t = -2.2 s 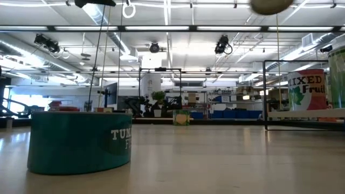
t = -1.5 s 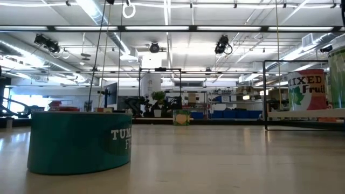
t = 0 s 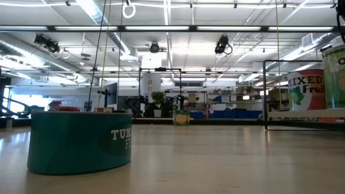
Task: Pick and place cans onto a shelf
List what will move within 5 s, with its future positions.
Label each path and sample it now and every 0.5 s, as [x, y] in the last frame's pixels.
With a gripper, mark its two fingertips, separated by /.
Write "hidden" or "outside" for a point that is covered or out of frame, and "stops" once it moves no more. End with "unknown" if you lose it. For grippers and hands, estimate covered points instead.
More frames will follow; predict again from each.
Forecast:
green can with peach picture: [181, 117] [181, 117] [181, 117] [181, 117] [181, 117] [181, 117] [181, 110] [187, 83] [214, 16] hidden hidden
robot's left gripper: outside outside outside [104, 5]/outside [94, 14]/outside [97, 27]/[104, 13] [98, 28]/[106, 15] [103, 19]/[109, 0] outside outside outside
robot's right gripper: outside outside outside/[280, 17] [162, 56]/[174, 66] [161, 87]/[168, 88] [180, 112]/[182, 108] [180, 116]/[180, 114] [180, 85]/[180, 85] outside outside outside

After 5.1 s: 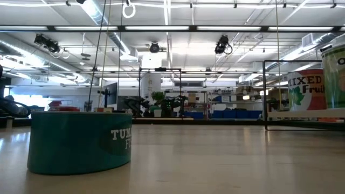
teal tuna can: [80, 143] [80, 143] [80, 143] [80, 143] [80, 143] [80, 143] [77, 143] [68, 143] [71, 138] [89, 124] [108, 111]
robot's right gripper: outside outside outside outside outside/[247, 7] [174, 33]/[156, 37] [106, 99]/[89, 98] [94, 113]/[74, 111] [89, 98]/[72, 100] [102, 148]/[80, 138] [99, 133]/[97, 132]

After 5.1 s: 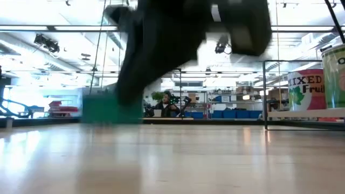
robot's right gripper: [118, 108]/[117, 107] outside outside outside outside outside outside outside outside outside outside

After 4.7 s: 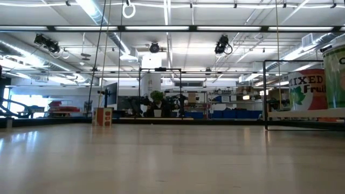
red and cream can: [102, 117] [102, 117] [102, 117] [102, 117] [102, 117] [113, 117] [139, 117] [150, 117] [149, 117] [151, 117] [153, 117]
robot's left gripper: outside outside [97, 16]/outside [100, 86]/[113, 85] [97, 93]/[104, 94] [86, 114]/[86, 114] [146, 104]/[146, 104] [168, 66]/[168, 66] [125, 20]/[125, 20] [102, 20]/[102, 20] [99, 23]/[99, 23]
robot's right gripper: outside outside outside outside outside outside [178, 9]/[178, 11] [181, 38]/[181, 43] [148, 49]/[157, 54] [135, 89]/[147, 92] [142, 108]/[153, 108]

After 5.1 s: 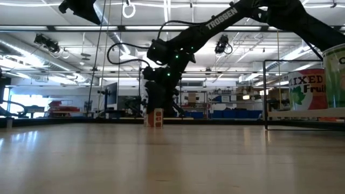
red and cream can: [154, 117] [151, 117] [143, 115] hidden hidden hidden hidden hidden hidden hidden hidden
robot's left gripper: [99, 24]/[99, 24] [101, 22]/[101, 22] [104, 19]/[104, 19] outside outside outside outside outside outside outside outside
robot's right gripper: [147, 112]/[157, 110] [150, 115]/[155, 112] [145, 113]/[147, 110] [163, 51]/[161, 55] outside outside outside outside outside outside outside

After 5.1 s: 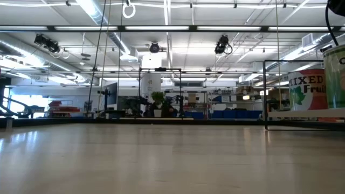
pale yellow can: hidden hidden hidden hidden hidden hidden hidden hidden hidden [1, 129] [2, 139]
robot's left gripper: outside outside outside outside outside outside outside outside outside [13, 139]/outside outside
robot's right gripper: outside outside outside outside outside outside outside outside outside outside outside/[162, 1]

